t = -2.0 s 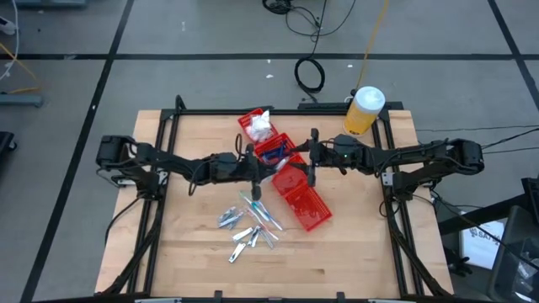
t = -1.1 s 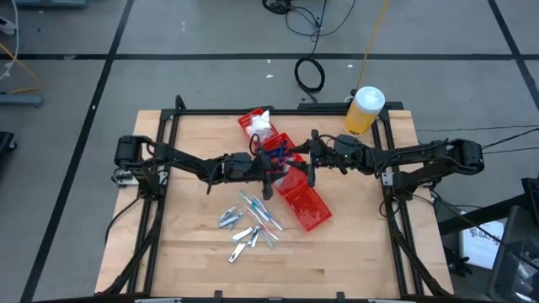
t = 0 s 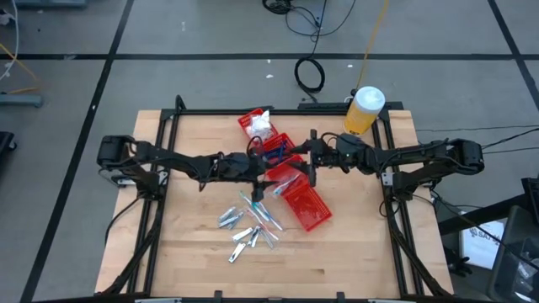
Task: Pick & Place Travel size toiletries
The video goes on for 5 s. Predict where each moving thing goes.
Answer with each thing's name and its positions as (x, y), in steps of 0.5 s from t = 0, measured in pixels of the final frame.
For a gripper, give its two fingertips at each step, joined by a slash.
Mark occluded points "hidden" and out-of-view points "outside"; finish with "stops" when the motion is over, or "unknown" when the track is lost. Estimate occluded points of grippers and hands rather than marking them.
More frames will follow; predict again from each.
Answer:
wrapped teal toothbrush: (254, 206) (254, 206) (254, 206) (253, 197) (258, 185) (266, 174) (276, 165) (279, 161) (276, 165) (272, 162) (269, 154)
wrapped blue toothbrush: (269, 215) (269, 215) (269, 215) (278, 203) (280, 199) stops
robot's left gripper: (277, 167)/(279, 181) (246, 194)/(245, 204) (245, 193)/(244, 200) (237, 196)/(237, 197) (235, 190)/(235, 190) (259, 176)/(259, 176) (277, 173)/(277, 173) (279, 176)/(279, 176) (274, 165)/(274, 165) (260, 156)/(261, 157) (256, 150)/(256, 150)
robot's right gripper: (285, 161)/(286, 151) (285, 168)/(285, 158) (285, 168)/(285, 158) (285, 168)/(285, 158) (286, 168)/(285, 158) (285, 167)/(285, 157) (285, 167)/(285, 157) (285, 167)/(285, 157) (285, 168)/(285, 158) (287, 164)/(288, 154) (273, 155)/(274, 146)

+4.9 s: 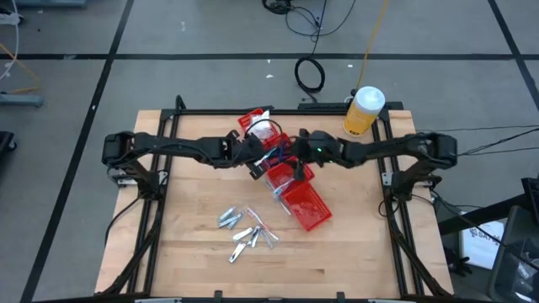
wrapped teal toothbrush: (269, 154) (270, 154) (270, 157) (269, 157) (267, 157) (271, 160) (286, 178) (292, 184) (292, 181) stops
robot's left gripper: (257, 151)/(257, 151) (239, 140)/(239, 140) (232, 137)/(233, 138) (232, 137)/(233, 138) (232, 137)/(233, 138) (232, 137)/(233, 138) (232, 137)/(233, 138) (232, 137)/(233, 138) (233, 143)/(234, 144) (245, 179)/(245, 180) (254, 211)/(254, 213)
robot's right gripper: (278, 158)/(279, 149) (266, 159)/(266, 147) (264, 162)/(263, 152) (262, 160)/(262, 158) (260, 159)/(260, 158) (258, 155)/(258, 154) (284, 181)/(284, 181) (286, 186)/(285, 184) (284, 180)/(282, 171) (282, 192)/(279, 183) (281, 192)/(279, 182)

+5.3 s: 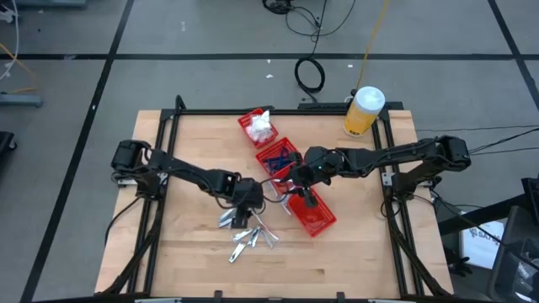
wrapped pink toothbrush: (263, 224) (264, 225) (272, 216) (265, 199) (259, 185) (260, 185) (262, 182) (275, 180) (282, 179) (288, 179) (291, 178)
robot's left gripper: (255, 206)/(253, 215) (254, 202)/(250, 213) (251, 207)/(250, 210) (241, 196)/(241, 199) (240, 181)/(240, 184) (240, 185)/(239, 187) (240, 184)/(240, 187) (241, 180)/(241, 187) (234, 175)/(235, 182) stops
robot's right gripper: (281, 192)/(279, 183) (281, 192)/(279, 183) (282, 192)/(279, 183) (278, 188)/(276, 179) (264, 193)/(263, 182) (262, 184)/(262, 175) (263, 183)/(263, 183) (282, 176)/(281, 175) (290, 181)/(290, 181) (297, 177)/(297, 175) (294, 177)/(293, 172)

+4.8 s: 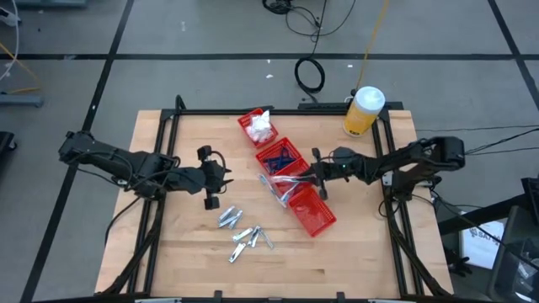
robot's left gripper: (233, 171)/(235, 179) (233, 171)/(234, 179) (250, 185)/(250, 192) (263, 178)/(263, 185) (265, 181)/(265, 187) (249, 199)/(248, 205) (265, 177)/(265, 183) (267, 176)/(267, 182) (263, 180)/(263, 186) (246, 194)/(245, 200) (273, 189)/(272, 195)
robot's right gripper: (294, 177)/(294, 176) (293, 177)/(293, 167) (292, 170)/(292, 159) (292, 170)/(292, 160) (292, 170)/(292, 160) (292, 170)/(292, 160) (292, 170)/(292, 160) (292, 170)/(292, 161) (292, 170)/(292, 161) (292, 170)/(292, 161) (292, 174)/(291, 165)

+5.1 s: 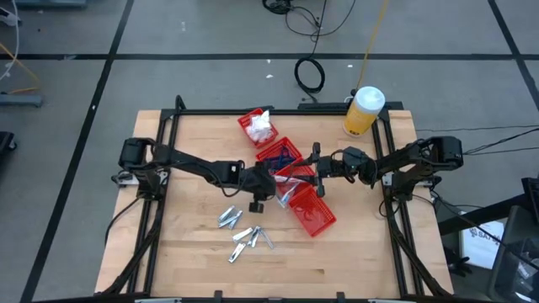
wrapped blue toothbrush: (274, 191) (274, 192) (269, 197) (250, 205) (228, 201) (226, 197) (226, 198) (233, 195) (252, 187) (270, 178) (283, 174)
robot's left gripper: (275, 188)/(275, 194) (278, 189)/(277, 195) (276, 196)/(275, 202) (251, 207)/(250, 213) (232, 189)/(232, 195) (219, 186)/(220, 192) (216, 191)/(216, 197) (216, 196)/(216, 199) (246, 190)/(246, 190) (274, 178)/(274, 178) (277, 176)/(277, 176)
robot's right gripper: (292, 174)/(291, 165) (292, 174)/(291, 165) (292, 174)/(291, 165) (292, 174)/(291, 165) (292, 174)/(291, 165) (292, 174)/(291, 165) (292, 174)/(291, 164) (292, 173)/(291, 164) (291, 174)/(291, 165) (284, 179)/(283, 168) (280, 177)/(279, 173)

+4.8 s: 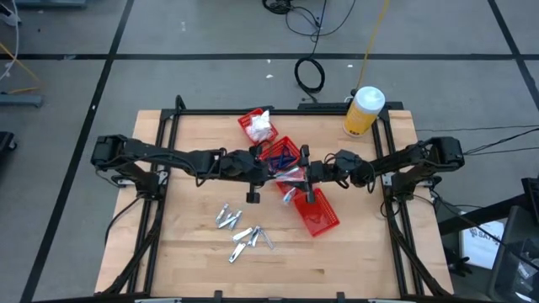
wrapped blue toothbrush: (281, 173) (287, 175) (292, 178) (295, 178) (298, 178) (300, 178) (298, 181) stops
robot's left gripper: (277, 176)/(277, 176) (277, 176)/(277, 176) (266, 166)/(268, 179) (251, 168)/(254, 180) (251, 165)/(254, 174) (249, 166)/(252, 176) (250, 167)/(252, 176) (249, 167)/(251, 177) (236, 163)/(238, 174) (220, 161)/(222, 172) (221, 161)/(223, 172)
robot's right gripper: (281, 180)/(280, 170) (279, 175)/(279, 175) (287, 178)/(287, 177) (302, 171)/(302, 171) (310, 169)/(310, 169) (312, 169)/(312, 168) (305, 174)/(304, 167) (304, 175)/(302, 161) (326, 160)/(326, 145) (332, 156)/(334, 143) (332, 155)/(334, 143)

